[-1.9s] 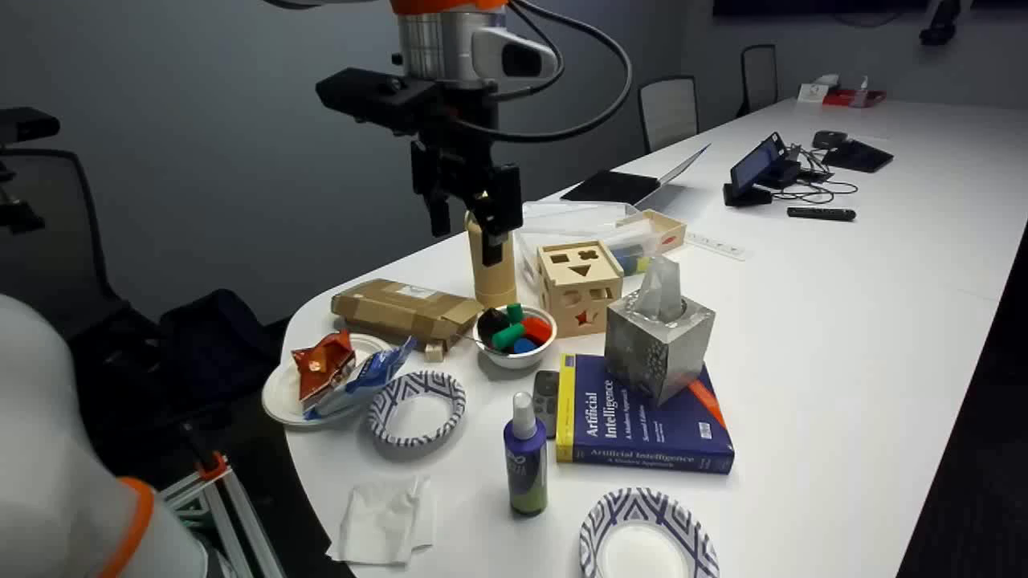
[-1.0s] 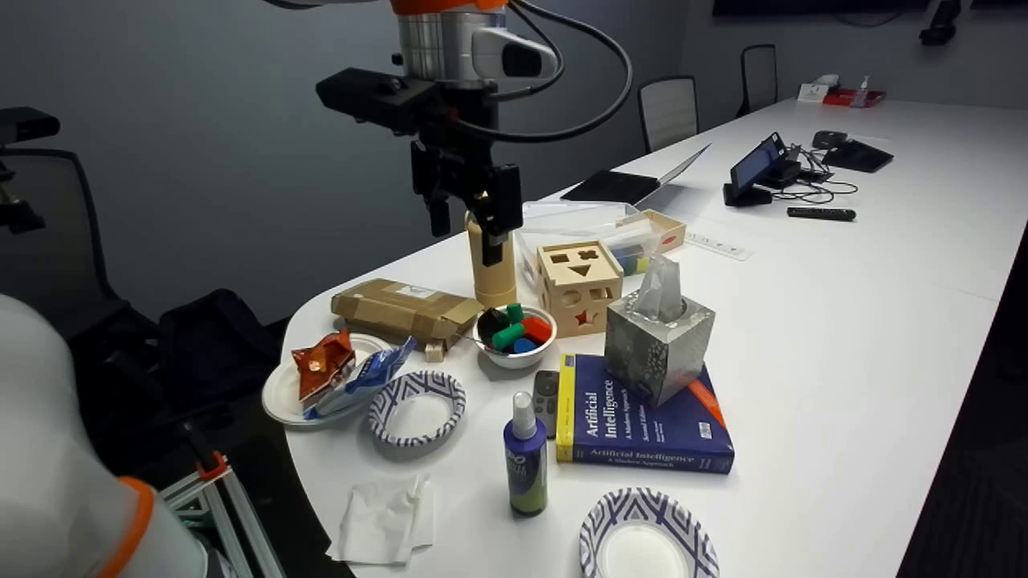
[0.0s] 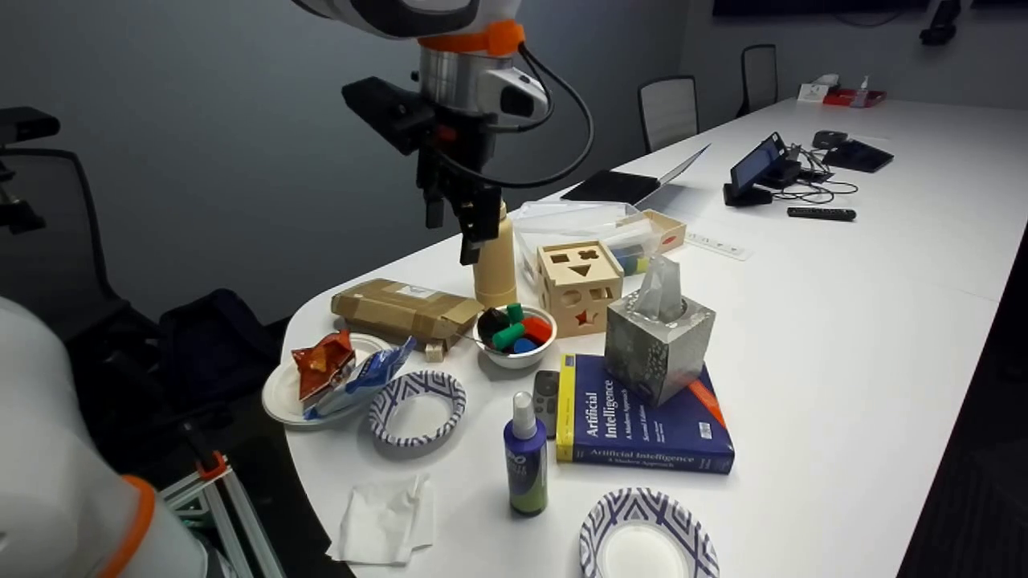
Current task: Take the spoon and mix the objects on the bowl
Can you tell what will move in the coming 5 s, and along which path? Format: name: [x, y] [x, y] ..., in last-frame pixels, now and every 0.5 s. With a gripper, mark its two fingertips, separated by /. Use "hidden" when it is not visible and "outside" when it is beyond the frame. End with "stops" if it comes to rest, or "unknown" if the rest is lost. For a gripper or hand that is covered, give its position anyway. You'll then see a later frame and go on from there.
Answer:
gripper: [469, 264]/[436, 231] [475, 274]/[464, 231] [476, 301]/[482, 257] [456, 331]/[473, 290] [438, 350]/[461, 311] [448, 351]/[472, 313] [440, 359]/[466, 321] [445, 357]/[461, 332] [450, 358]/[466, 335] [459, 346]/[464, 339] [467, 333]/[469, 330]

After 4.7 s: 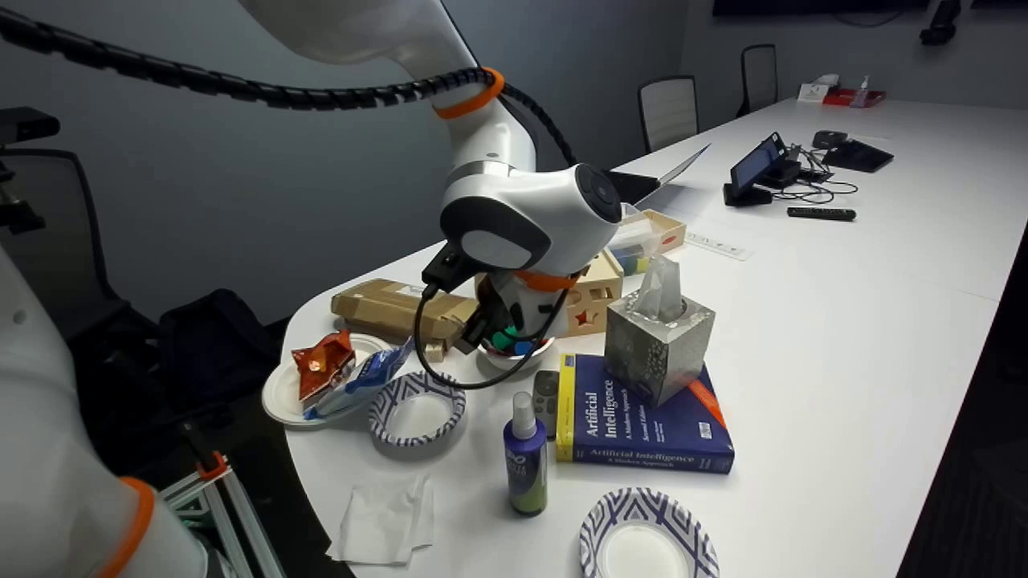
metal spoon: [477, 339] [478, 322] [480, 305] [480, 291] [484, 303] [483, 307] [490, 303] [491, 305] [487, 309] [484, 304] [493, 295]
white bowl of colored blocks: [516, 340] [515, 340] [514, 340] [512, 338] [511, 335] [511, 334] [517, 326] [520, 322] stops
green cylinder block: [506, 337] [507, 334] [509, 330] [508, 325] [510, 322] [508, 319] [514, 313] [516, 313] [516, 314] [516, 312] [516, 305]
red block: hidden hidden [535, 331] [532, 330] [532, 328] [532, 328] [539, 318] [541, 313] [541, 312] stops
gripper: [463, 339]/[466, 335] [467, 332]/[469, 329] [465, 318]/[466, 315] [465, 300]/[466, 297] [472, 309]/[473, 306] [468, 314]/[468, 312] [477, 306]/[477, 304] [483, 305]/[483, 303] [461, 313]/[461, 310] [465, 309]/[465, 306] [476, 298]/[476, 296]

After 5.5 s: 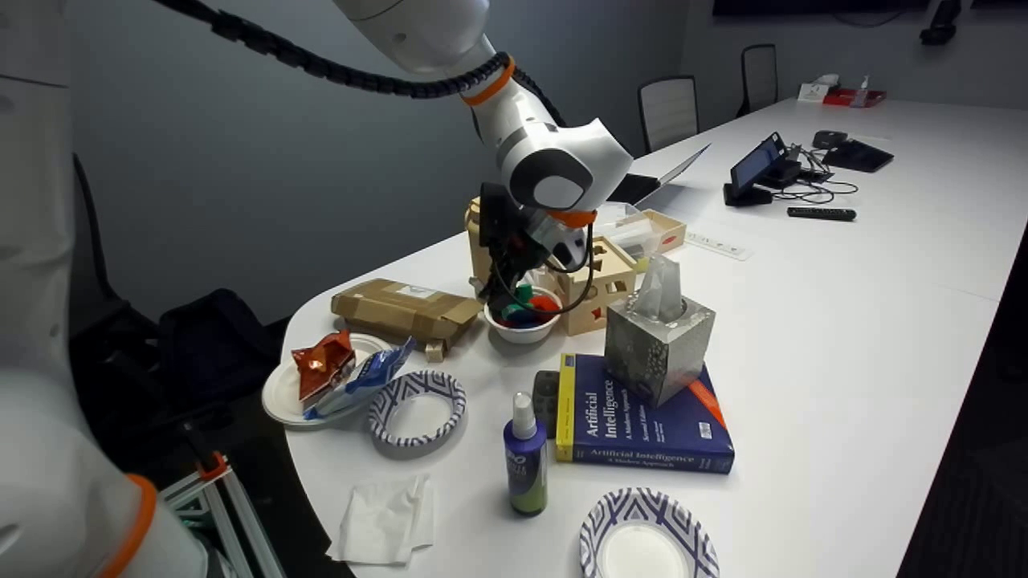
metal spoon: [500, 300] [488, 305] [480, 287] [487, 290] [494, 293] [491, 295] [493, 285] [501, 283] [505, 296] [502, 309] [500, 313]
white bowl of colored blocks: [522, 315] [520, 316] [522, 315] [527, 312] [533, 309] [535, 308] [537, 306] stops
green cylinder block: [514, 307] [513, 311] [516, 299] [520, 298] [524, 297] [527, 296] [528, 282] [530, 278] [534, 287] [535, 296] [535, 299]
gripper: [482, 303]/[482, 301] [466, 311]/[466, 308] [460, 293]/[460, 291] [480, 284]/[479, 281] [475, 293]/[475, 290] [463, 304]/[462, 301] [467, 288]/[467, 285] [478, 281]/[477, 278] [481, 302]/[480, 300] [479, 313]/[479, 310] [481, 324]/[478, 305]

